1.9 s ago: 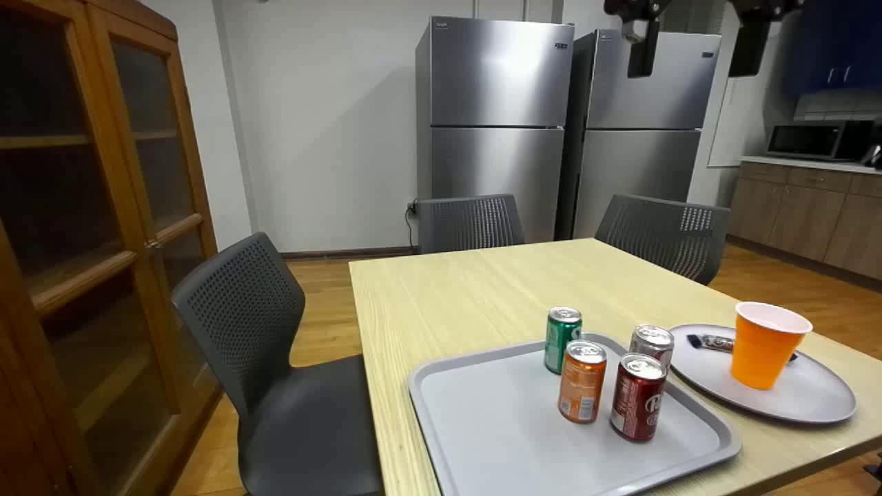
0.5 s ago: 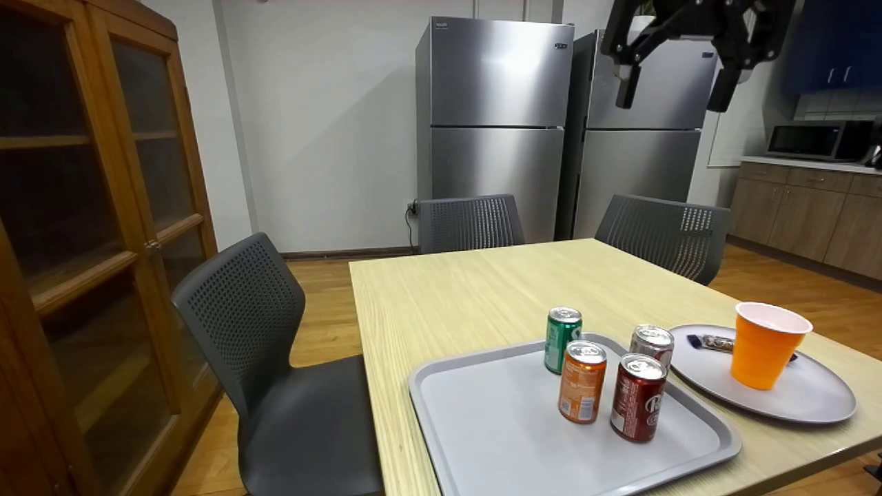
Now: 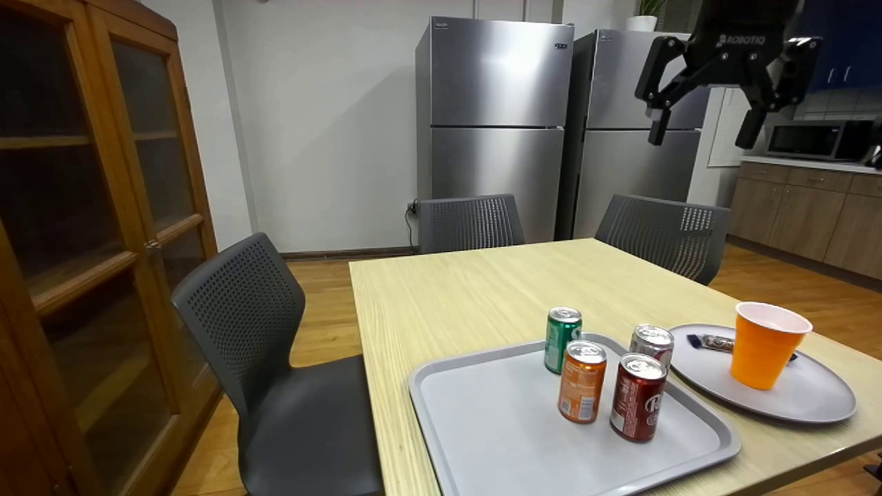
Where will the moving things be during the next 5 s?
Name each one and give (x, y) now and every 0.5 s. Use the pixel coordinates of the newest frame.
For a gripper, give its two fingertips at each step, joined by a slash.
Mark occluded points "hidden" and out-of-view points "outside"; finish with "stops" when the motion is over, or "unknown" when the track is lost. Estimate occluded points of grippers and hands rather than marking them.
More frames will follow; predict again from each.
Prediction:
orange plastic cup: (766, 346) (766, 346) (766, 346) (766, 346) (766, 346) (766, 346) (766, 346) (766, 346) (771, 345) (774, 332) (766, 307)
gripper: (737, 145)/(658, 144) (752, 180)/(675, 176) (760, 220)/(685, 214) (771, 257)/(697, 251) (783, 286)/(709, 280) (782, 299)/(712, 293) (770, 316)/(704, 311) (762, 324)/(701, 319) (750, 328)/(725, 326) (749, 318)/(747, 318) (738, 287)/(736, 287)

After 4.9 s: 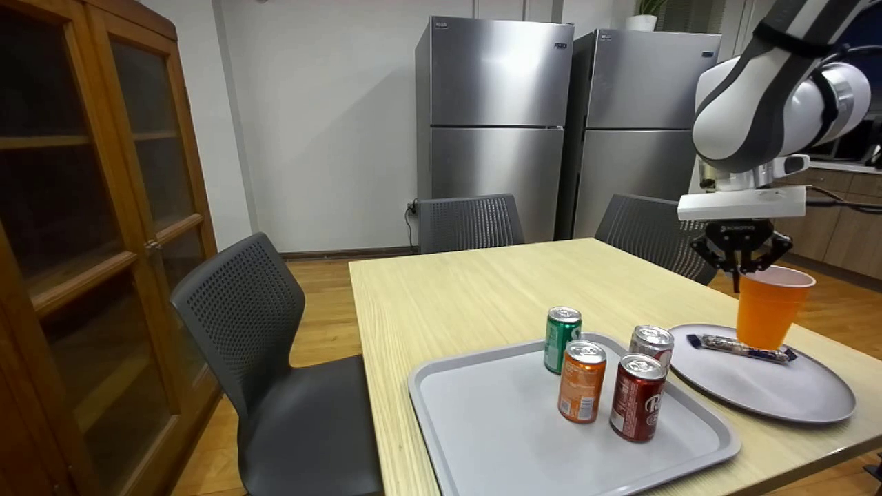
orange plastic cup: (772, 309) (732, 294) (691, 280) (660, 275) (644, 281) (636, 289) (634, 298) (634, 305) stops
gripper: (742, 291)/(740, 291) (698, 265)/(696, 265) (660, 259)/(658, 258) (639, 260)/(638, 260) (623, 266)/(621, 266) (619, 275)/(618, 274) (619, 284)/(618, 284) (619, 289)/(617, 289) (621, 293)/(614, 292) (628, 290)/(598, 285) (636, 266)/(594, 257)

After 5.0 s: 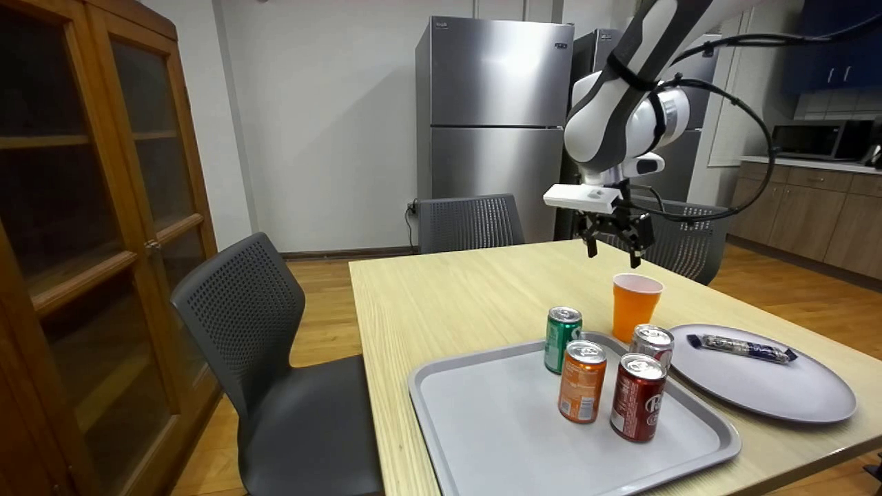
gripper: (636, 266)/(594, 257) (679, 248)/(628, 243) (742, 256)/(681, 254) (778, 266)/(712, 264) (778, 266)/(712, 264) (778, 267)/(712, 264) (782, 276)/(717, 271) (788, 294)/(729, 283) (765, 310)/(716, 295) (748, 324)/(705, 308) (753, 337)/(709, 321)

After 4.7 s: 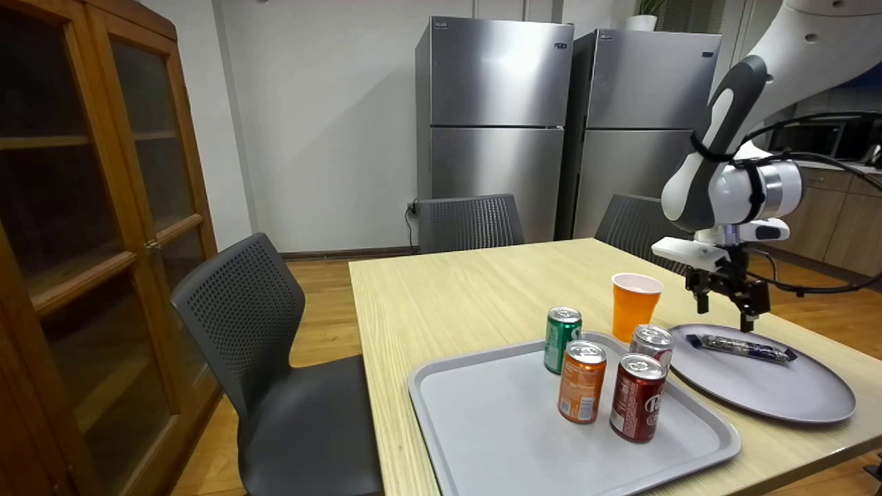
dark wrapped snack bar: (741, 349) (741, 349) (741, 349) (741, 348) (740, 340) (739, 331) (737, 320) (726, 299) (703, 289) (680, 296) (668, 304)
gripper: (748, 330)/(705, 314) (756, 343)/(712, 327) (760, 350)/(715, 334) (760, 353)/(715, 336) (750, 353)/(722, 343) (742, 348)/(728, 343) (741, 326)/(727, 321) (731, 304)/(717, 300) (706, 294)/(693, 291) (683, 300)/(671, 296) (677, 299)/(657, 293)

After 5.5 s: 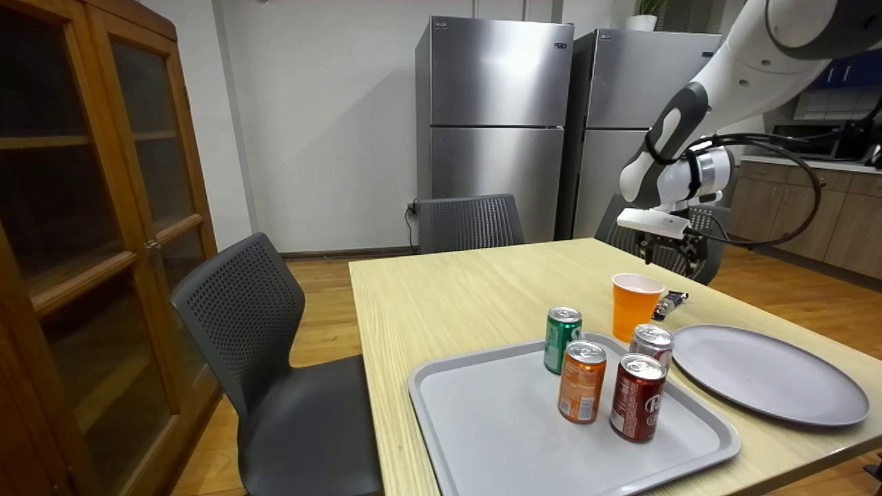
gripper: (690, 273)/(651, 264) (695, 245)/(653, 237) (694, 234)/(649, 229) (693, 239)/(644, 235) (672, 242)/(621, 240) (642, 249)/(591, 251) (615, 262)/(563, 266) (606, 272)/(553, 277) (609, 295)/(555, 301) (610, 310)/(556, 317) (601, 318)/(547, 323)

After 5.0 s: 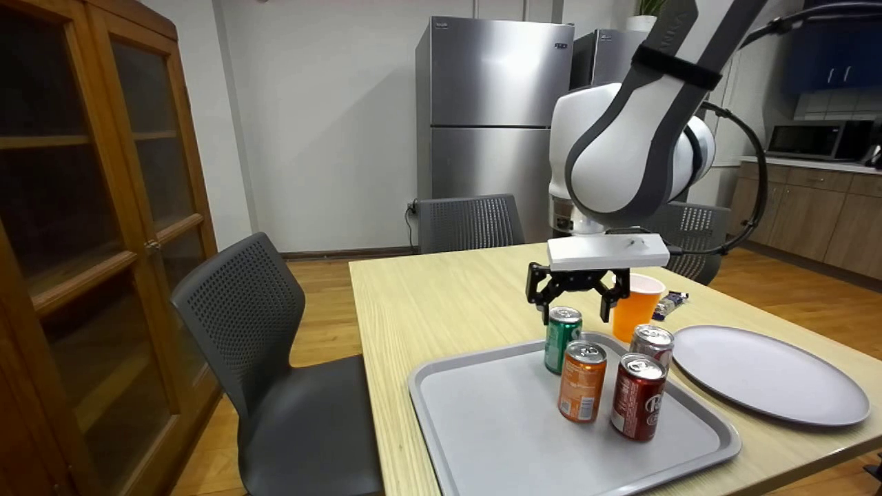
green soda can: (562, 340) (562, 340) (562, 340) (558, 338) (562, 320) (591, 309) (620, 299) (650, 291) (682, 293) (702, 297) (721, 301)
gripper: (601, 318)/(547, 323) (588, 324)/(537, 326) (580, 325)/(533, 327) (574, 326)/(541, 328) (578, 310)/(546, 311) (598, 292)/(565, 293) (634, 285)/(600, 285) (668, 282)/(633, 282) (701, 284)/(665, 284) (721, 289)/(683, 289) (741, 291)/(701, 291)

